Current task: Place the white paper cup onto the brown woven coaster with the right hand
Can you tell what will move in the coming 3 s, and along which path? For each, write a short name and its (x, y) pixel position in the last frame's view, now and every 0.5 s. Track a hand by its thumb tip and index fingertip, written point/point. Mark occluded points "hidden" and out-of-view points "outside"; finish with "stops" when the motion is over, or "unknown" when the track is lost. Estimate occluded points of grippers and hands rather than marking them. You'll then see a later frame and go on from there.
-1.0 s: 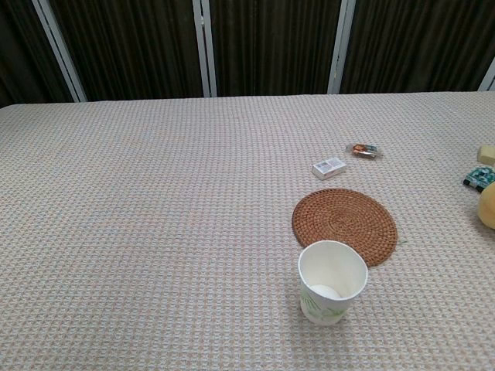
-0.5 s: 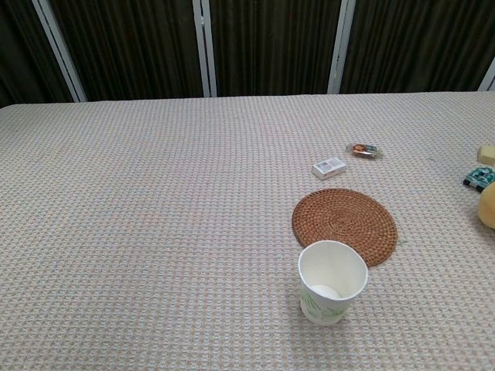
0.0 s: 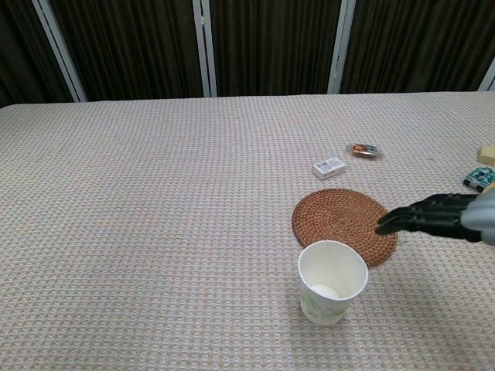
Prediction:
white paper cup: (331, 281) (306, 283) (325, 284) (333, 277) (324, 212) (340, 197) (343, 195)
five-fingered robot hand: (493, 301)/(376, 231) (390, 339)/(283, 246) (362, 316)/(275, 232) (347, 300)/(292, 244) (333, 231)/(294, 180) (347, 214)/(315, 164) (357, 210)/(317, 136)

